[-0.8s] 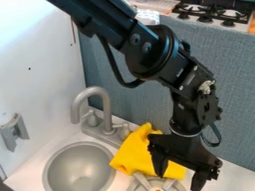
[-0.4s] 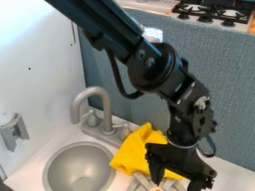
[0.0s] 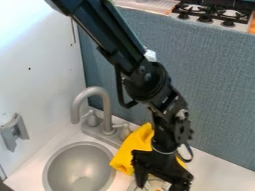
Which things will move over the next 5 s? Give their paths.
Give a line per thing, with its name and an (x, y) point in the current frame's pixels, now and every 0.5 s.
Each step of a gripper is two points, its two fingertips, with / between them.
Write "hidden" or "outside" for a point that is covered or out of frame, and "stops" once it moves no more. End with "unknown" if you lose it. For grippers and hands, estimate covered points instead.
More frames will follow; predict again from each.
toy sushi roll: (157, 190) (157, 190) (157, 190) (157, 190) (149, 190) (129, 185) (109, 186) (103, 188) (105, 189) (107, 188) (108, 188)
black robot gripper: (141, 188)/(173, 190) (136, 190)/(168, 190) (138, 190)/(170, 190) (141, 190)/(167, 190) (138, 190)/(157, 190) (117, 189)/(138, 190) (98, 190)/(118, 190) (93, 190)/(112, 190) (101, 188)/(125, 190) (110, 185)/(140, 190) (115, 183)/(149, 190)

